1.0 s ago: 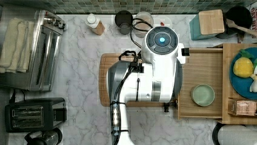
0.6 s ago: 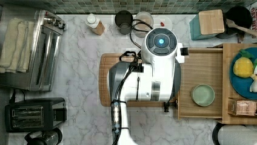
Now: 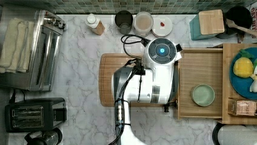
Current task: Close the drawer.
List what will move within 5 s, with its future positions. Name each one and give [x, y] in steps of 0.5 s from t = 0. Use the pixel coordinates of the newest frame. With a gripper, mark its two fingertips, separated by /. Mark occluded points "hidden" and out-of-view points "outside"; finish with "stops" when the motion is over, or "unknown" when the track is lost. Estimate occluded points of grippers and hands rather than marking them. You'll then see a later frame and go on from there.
wooden drawer with black handle: [198, 83] [198, 83] [198, 83] [198, 83] [198, 83] [206, 83] [218, 83] [236, 83] [240, 83] stops
small green bowl: [203, 95] [203, 95] [203, 95] [203, 95] [203, 95] [210, 95] [221, 95] hidden hidden hidden hidden
gripper: [152, 68]/[148, 67] [151, 69]/[148, 69] [152, 73]/[148, 72] [152, 77]/[149, 76] [159, 78]/[155, 78] [171, 78]/[168, 79] [184, 79]/[181, 79] [203, 79]/[200, 79] [208, 79]/[204, 79] stops

